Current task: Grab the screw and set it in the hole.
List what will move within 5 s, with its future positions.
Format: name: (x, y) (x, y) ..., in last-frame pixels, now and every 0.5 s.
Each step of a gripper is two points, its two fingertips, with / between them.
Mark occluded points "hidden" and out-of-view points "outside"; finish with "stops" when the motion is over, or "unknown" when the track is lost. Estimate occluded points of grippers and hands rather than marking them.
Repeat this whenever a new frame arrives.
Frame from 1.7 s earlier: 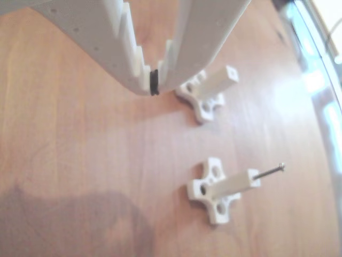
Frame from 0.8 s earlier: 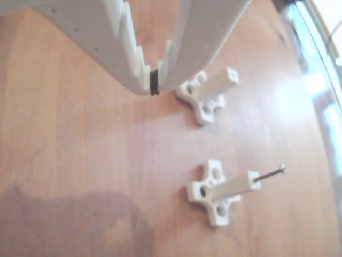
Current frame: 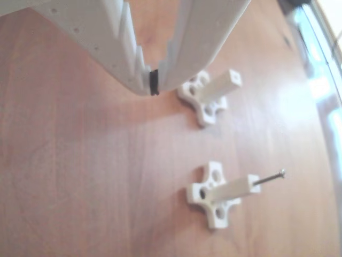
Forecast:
silver metal screw: (271, 178) (265, 179) (259, 180) (232, 180) (191, 150) (188, 138) (189, 124) (180, 117) (176, 110) (166, 109) (167, 104)
white two-finger gripper: (152, 92)/(158, 92) (152, 92)/(158, 92) (152, 93)/(158, 93) (152, 94)/(158, 94) (152, 94)/(158, 94) (152, 93)/(172, 94) (152, 93)/(182, 95) (152, 93)/(187, 95) (152, 93)/(191, 94) stops

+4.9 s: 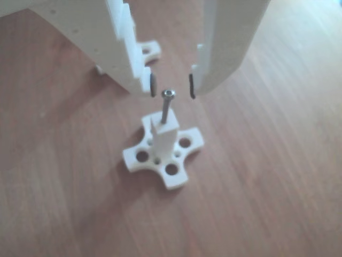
silver metal screw: (167, 105) (168, 101) (170, 98) (164, 95) (163, 92) (165, 84) (167, 84) (167, 87) (167, 86) (164, 85) (158, 86)
white two-finger gripper: (152, 93)/(193, 95) (152, 93)/(193, 95) (152, 93)/(193, 94) (152, 93)/(193, 95) (152, 93)/(193, 94) (152, 92)/(193, 94) (152, 92)/(193, 95) (152, 93)/(189, 95) (152, 92)/(182, 94) (152, 92)/(174, 93) (152, 93)/(164, 93)

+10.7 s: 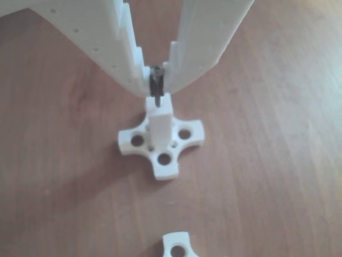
silver metal screw: (158, 85) (158, 85) (158, 86) (158, 86) (158, 86) (158, 86) (158, 86) (158, 85) (158, 84) (165, 84) (168, 77)
white two-finger gripper: (152, 93)/(162, 93) (152, 93)/(162, 93) (152, 93)/(162, 93) (152, 93)/(162, 93) (152, 93)/(162, 93) (152, 93)/(162, 93) (152, 93)/(162, 93) (152, 93)/(162, 93) (152, 93)/(162, 93) (152, 93)/(183, 94) (152, 93)/(198, 94)

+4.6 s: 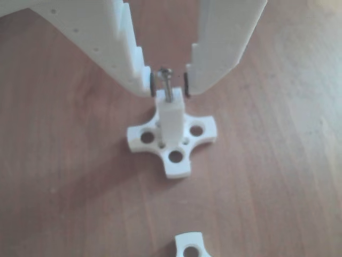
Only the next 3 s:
silver metal screw: (167, 84) (169, 75) (170, 66) (189, 70) (239, 76) (267, 65) (250, 66)
white two-finger gripper: (152, 93)/(188, 94) (152, 93)/(201, 94) (152, 93)/(215, 94) (152, 92)/(197, 93) (152, 92)/(158, 92) stops

